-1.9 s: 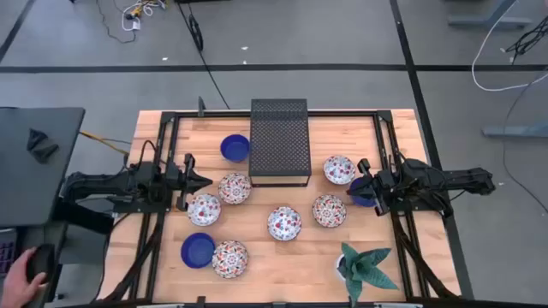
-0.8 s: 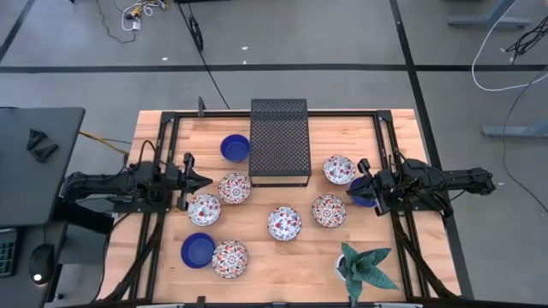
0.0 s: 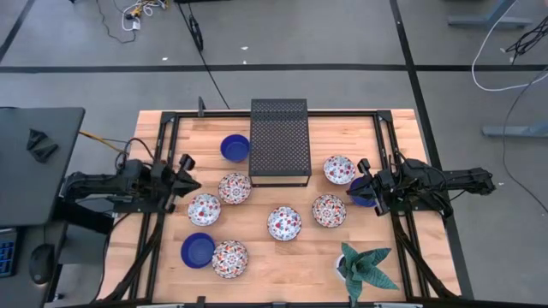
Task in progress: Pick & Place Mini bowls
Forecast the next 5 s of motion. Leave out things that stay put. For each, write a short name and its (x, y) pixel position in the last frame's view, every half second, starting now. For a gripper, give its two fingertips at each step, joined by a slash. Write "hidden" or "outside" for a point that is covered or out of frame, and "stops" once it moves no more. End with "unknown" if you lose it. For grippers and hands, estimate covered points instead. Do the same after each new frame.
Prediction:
white floral bowl with red exterior: (204, 210) (204, 210) (204, 210) (204, 209) (204, 208) (204, 208) (204, 207) (206, 199) (219, 168) (268, 88) (267, 95)
robot's left gripper: (201, 185)/(201, 186) (219, 179)/(219, 179) (228, 187)/(228, 192) (219, 208)/(220, 219) (207, 219)/(211, 228) (212, 216)/(215, 223) (212, 218)/(214, 223) (206, 220)/(206, 221) (225, 182)/(225, 183) (272, 105)/(272, 106) (269, 109)/(270, 109)

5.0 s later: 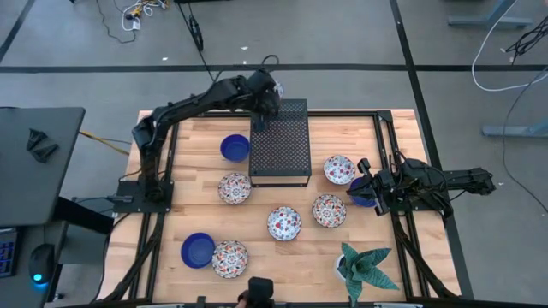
white floral bowl with red exterior: (267, 95) (267, 102) (266, 107) stops
robot's left gripper: (269, 109)/(270, 109) (266, 121)/(266, 122) (266, 120)/(266, 122) (267, 119)/(267, 126) (256, 116)/(257, 127) (242, 131)/(241, 141) (240, 164)/(238, 174) (242, 189)/(239, 200) stops
robot's right gripper: (347, 193)/(346, 192) (347, 193)/(346, 192) (347, 193)/(346, 192) (347, 193)/(346, 192) (347, 193)/(346, 192) (347, 193)/(346, 192) (347, 193)/(346, 192) (347, 193)/(347, 191) (373, 182)/(372, 181) (338, 203)/(337, 201) (339, 229)/(333, 219)

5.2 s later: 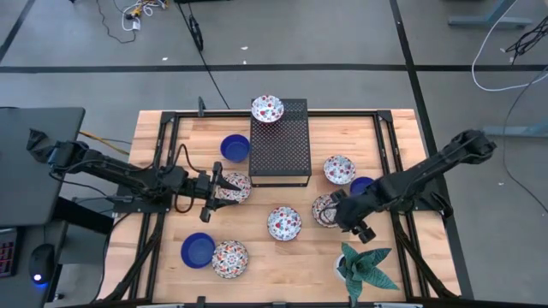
orange mandala patterned bowl: (329, 210) (329, 213) (329, 215) (317, 203) (296, 163) (289, 132) (293, 127) stops
robot's right gripper: (342, 231)/(335, 221) (339, 227)/(334, 219) (336, 222)/(336, 222) (333, 232)/(333, 232) (300, 174)/(300, 173) (295, 148)/(295, 148) (299, 143)/(299, 143) (299, 144)/(298, 141) (299, 144)/(298, 134) (303, 171)/(302, 164) (337, 206)/(337, 205)

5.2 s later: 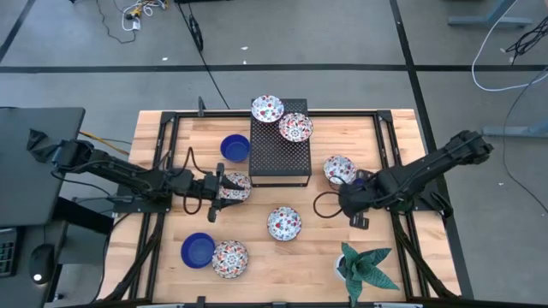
blue bowl: (366, 192) (366, 191) (364, 190) (344, 189) (277, 177) (274, 166) (270, 155) (268, 153) stops
robot's right gripper: (352, 203)/(352, 202) (358, 209)/(360, 200) (360, 207)/(360, 206) (345, 205)/(345, 205) (285, 192)/(285, 192) (276, 171)/(276, 171) (276, 169)/(276, 169) (275, 170)/(275, 169) (276, 171)/(274, 162) (283, 160)/(282, 151) (309, 184)/(308, 178)

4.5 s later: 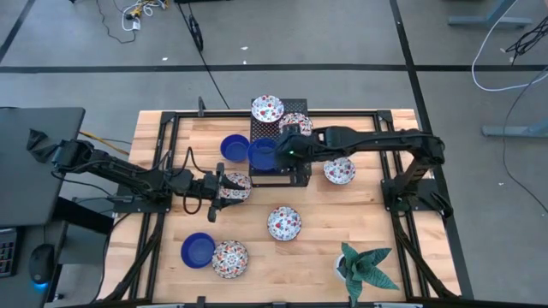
white floral bowl with red exterior: (339, 169) (339, 169) (339, 169) (339, 169) (340, 169) (342, 169) (340, 174) (334, 194) (319, 226) (308, 238) (302, 236)
robot's left gripper: (245, 189)/(244, 201) (244, 180)/(245, 191) (244, 180)/(245, 191) (244, 180)/(245, 191) (244, 180)/(245, 190) (244, 180)/(245, 190) (244, 180)/(245, 191) (245, 180)/(245, 191) (250, 197)/(247, 210) (278, 224)/(271, 236) (286, 236)/(275, 249)
robot's right gripper: (283, 160)/(282, 151) (309, 184)/(308, 178) (338, 197)/(338, 196) (339, 188)/(340, 185) (337, 184)/(339, 177) (338, 183)/(338, 182) (334, 186)/(334, 186) (339, 203)/(339, 203) (336, 246)/(336, 246) (320, 251)/(320, 250) (318, 246)/(318, 246)

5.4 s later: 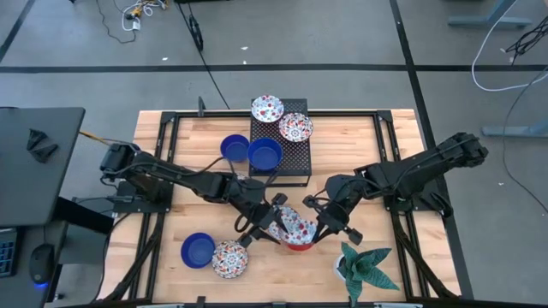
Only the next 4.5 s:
white floral bowl with red exterior: (298, 234) (294, 235) (290, 231) (285, 210) (270, 116) (268, 96) (268, 100) (267, 104) stops
robot's left gripper: (287, 233)/(280, 243) (286, 237)/(282, 242) (277, 247)/(276, 247) (278, 225)/(278, 226) (270, 120)/(270, 121) (270, 114)/(270, 114) (268, 117)/(268, 118) stops
robot's right gripper: (315, 243)/(314, 243) (313, 241)/(312, 241) (310, 243)/(304, 237) (323, 223)/(318, 213) (314, 225)/(311, 219) stops

